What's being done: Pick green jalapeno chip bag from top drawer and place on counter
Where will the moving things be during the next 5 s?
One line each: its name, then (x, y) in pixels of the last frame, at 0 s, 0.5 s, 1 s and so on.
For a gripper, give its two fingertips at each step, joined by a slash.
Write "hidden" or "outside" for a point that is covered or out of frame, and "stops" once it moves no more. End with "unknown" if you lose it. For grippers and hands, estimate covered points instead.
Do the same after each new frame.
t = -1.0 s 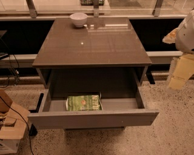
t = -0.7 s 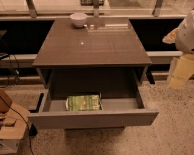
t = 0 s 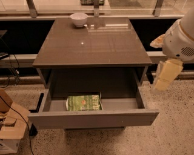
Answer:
green jalapeno chip bag: (84, 104) (84, 104) (84, 104) (84, 104) (84, 104) (84, 104) (84, 104) (84, 104) (83, 105) (80, 106) (82, 103)
robot gripper: (156, 92)/(151, 45) (143, 92)/(142, 49) (127, 91)/(131, 52) (108, 95)/(117, 63) (103, 99)/(115, 71) (94, 101)/(107, 76) (89, 103)/(101, 82) (86, 106)/(98, 88) (84, 110)/(95, 92) (86, 106)/(89, 101) (89, 100)/(90, 96)

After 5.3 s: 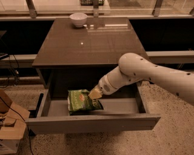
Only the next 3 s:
green jalapeno chip bag: (84, 101) (91, 83) (100, 59) (98, 50) (91, 46) (94, 43) (97, 52)
robot gripper: (90, 97)/(91, 94) (98, 78)/(98, 74) (108, 53)/(108, 49) (103, 42)/(104, 38) (96, 36)/(97, 33) (96, 33)/(98, 27) (92, 39)/(98, 25)

